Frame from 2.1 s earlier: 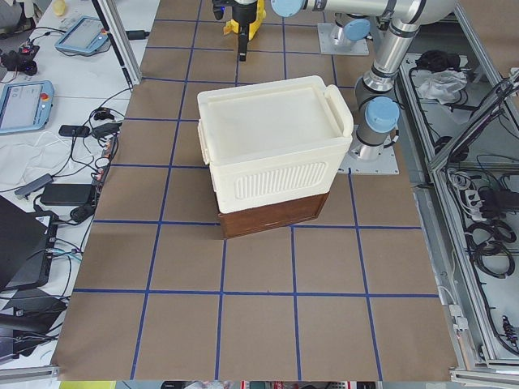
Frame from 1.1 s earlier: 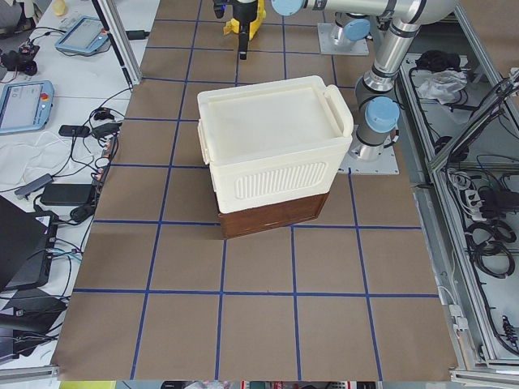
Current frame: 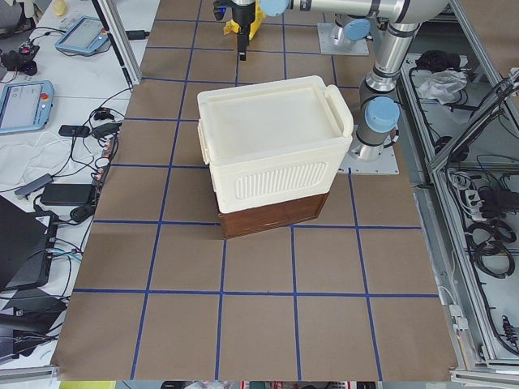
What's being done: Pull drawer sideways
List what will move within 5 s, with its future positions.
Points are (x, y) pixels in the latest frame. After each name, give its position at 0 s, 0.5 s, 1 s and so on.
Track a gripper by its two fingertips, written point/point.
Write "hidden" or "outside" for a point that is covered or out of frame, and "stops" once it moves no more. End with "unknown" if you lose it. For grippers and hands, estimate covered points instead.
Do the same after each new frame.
black robot gripper: (242, 61)/(241, 56) (248, 80)/(246, 75) (254, 99)/(252, 93) (256, 114)/(254, 108) (257, 126)/(255, 119) (256, 132)/(253, 125) (254, 138)/(252, 131) stops

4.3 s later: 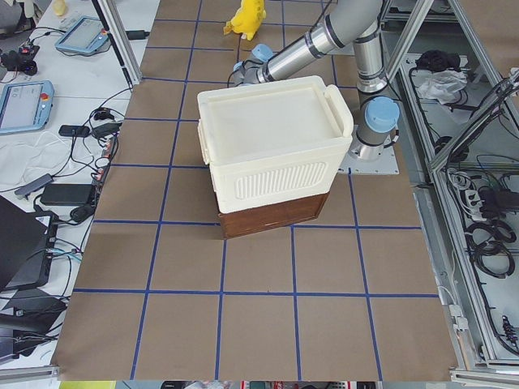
black robot gripper: (254, 141)/(251, 134) (254, 140)/(251, 133) (253, 139)/(251, 132) (253, 138)/(251, 130) (253, 136)/(251, 129) (253, 134)/(251, 127) (253, 132)/(250, 125) (252, 130)/(250, 123) (253, 128)/(250, 121) stops

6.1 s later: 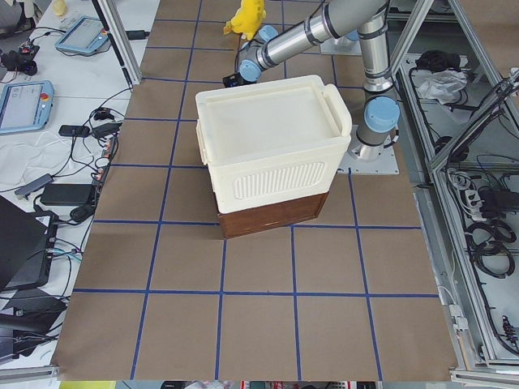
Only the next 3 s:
black robot gripper: (253, 122)/(251, 114) (253, 120)/(251, 113) (253, 119)/(251, 112) (249, 96)/(245, 90) (249, 79)/(246, 73) (252, 68)/(249, 63) (253, 62)/(251, 57)

